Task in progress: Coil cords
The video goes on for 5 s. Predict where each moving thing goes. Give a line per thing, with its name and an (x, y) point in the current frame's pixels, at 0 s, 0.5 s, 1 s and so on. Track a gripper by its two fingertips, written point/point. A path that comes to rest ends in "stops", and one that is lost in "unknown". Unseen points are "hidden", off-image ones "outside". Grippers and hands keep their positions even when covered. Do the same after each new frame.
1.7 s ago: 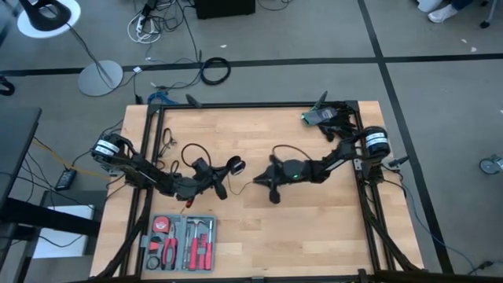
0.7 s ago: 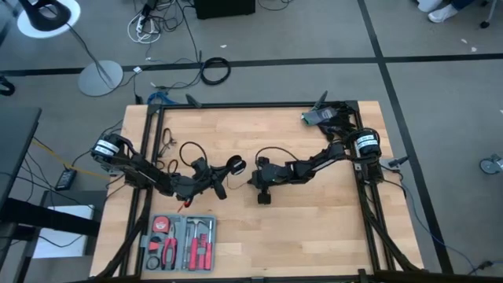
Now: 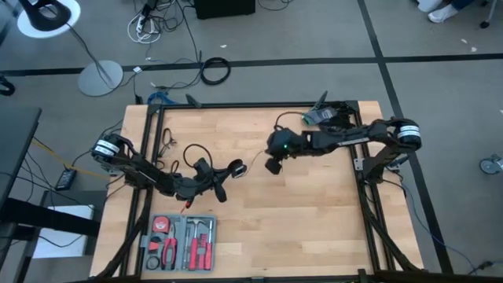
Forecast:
robot's right gripper: (266, 152)/(266, 152) (257, 137)/(257, 137) (239, 156)/(239, 156) (231, 169)/(231, 169) (237, 176)/(237, 175) (244, 181)/(244, 180) (248, 187)/(248, 186) (252, 193)/(252, 191) (254, 186)/(254, 185) (238, 189)/(238, 187) (227, 197)/(227, 190)

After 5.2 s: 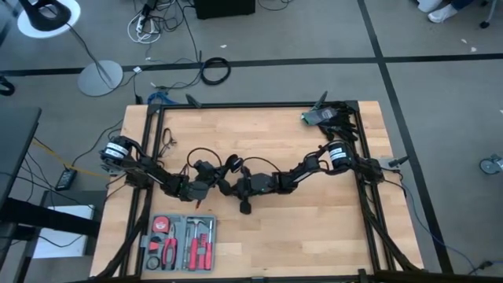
robot's right gripper: (227, 194)/(227, 192) (238, 184)/(238, 184) (261, 164)/(261, 164) (256, 158)/(256, 158) (244, 159)/(244, 159) (240, 172)/(240, 172) (234, 173)/(234, 173) (235, 179)/(235, 179) (238, 185)/(238, 185) (235, 178)/(235, 178) (237, 178)/(237, 178)

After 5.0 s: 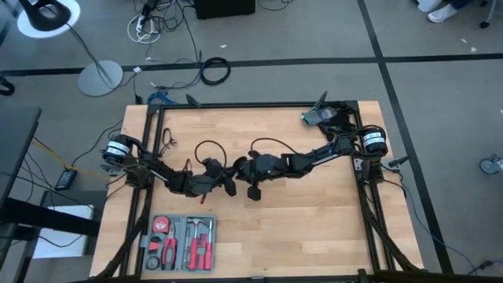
round black device with cord: (241, 165) (241, 164) (241, 168) (242, 173) (242, 176) (244, 177) (247, 176) (247, 176) (247, 173) (250, 174) (253, 174)
robot's left gripper: (239, 167)/(239, 167) (238, 167)/(238, 167) (237, 169)/(237, 169) (238, 175)/(238, 175) (239, 178)/(239, 178) (240, 180)/(240, 180) (245, 178)/(245, 178) (244, 175)/(245, 176) (240, 175)/(241, 177) (234, 173)/(235, 175) (233, 173)/(235, 175)
robot's right gripper: (237, 178)/(237, 178) (248, 173)/(248, 171) (254, 174)/(254, 173) (256, 175)/(256, 173) (263, 169)/(264, 168) (256, 175)/(256, 171) (254, 176)/(254, 172) (254, 179)/(254, 178) (254, 175)/(254, 175) (259, 171)/(259, 171) (259, 169)/(260, 168)

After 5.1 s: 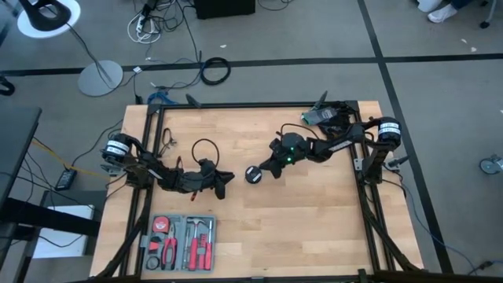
robot's left gripper: (233, 173)/(235, 175) (230, 174)/(232, 176) (222, 171)/(223, 173) (230, 175)/(230, 179) (242, 179)/(242, 182) (231, 152)/(231, 154) (220, 163)/(221, 165) (225, 168)/(225, 170) (234, 172)/(234, 175) (236, 165)/(239, 172) (235, 163)/(238, 170)
robot's right gripper: (259, 168)/(260, 166) (267, 163)/(267, 161) (284, 169)/(284, 168) (284, 182)/(284, 182) (289, 187)/(289, 187) (305, 182)/(305, 182) (286, 183)/(286, 183) (285, 185)/(285, 185) (275, 172)/(277, 168) (264, 163)/(268, 153) (254, 170)/(256, 160)

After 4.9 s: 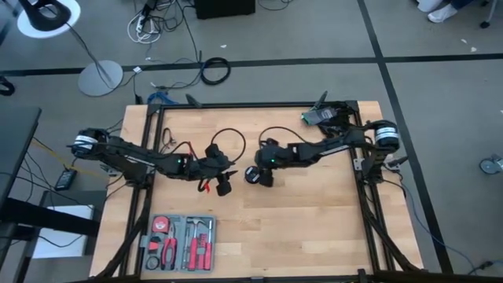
round black device with cord: (253, 175) (256, 167) (266, 156) stops
robot's left gripper: (235, 163)/(238, 170) (236, 163)/(239, 170) (249, 159)/(251, 165) (253, 156)/(255, 162) stops
robot's right gripper: (254, 169)/(257, 158) (257, 165)/(260, 156) (267, 156)/(269, 149) (269, 152)/(271, 145) (273, 146)/(276, 140) (295, 154)/(298, 149) (289, 142)/(291, 138) (276, 143)/(279, 139) (273, 152)/(277, 144) (271, 156)/(279, 142) (270, 152)/(279, 139)

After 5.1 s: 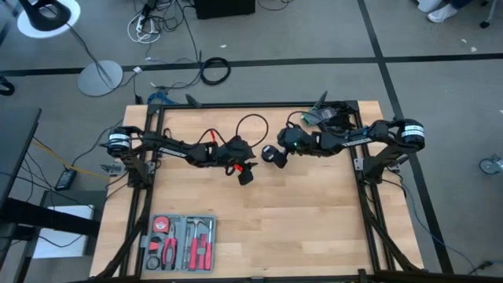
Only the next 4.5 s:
robot's left gripper: (255, 156)/(258, 163) (259, 153)/(261, 159) (260, 153)/(263, 159) (257, 151)/(260, 157) (259, 156)/(260, 159) (258, 156)/(258, 157) (254, 158)/(254, 159) (250, 150)/(250, 151) (256, 155)/(258, 159) (255, 151)/(259, 164)
robot's right gripper: (270, 150)/(278, 138) (272, 150)/(280, 139) (268, 153)/(276, 142) (267, 152)/(276, 141) (267, 152)/(275, 141) (267, 152)/(275, 141) (268, 158)/(274, 146) (267, 160)/(272, 147) (280, 172)/(287, 158) (284, 185)/(293, 170)

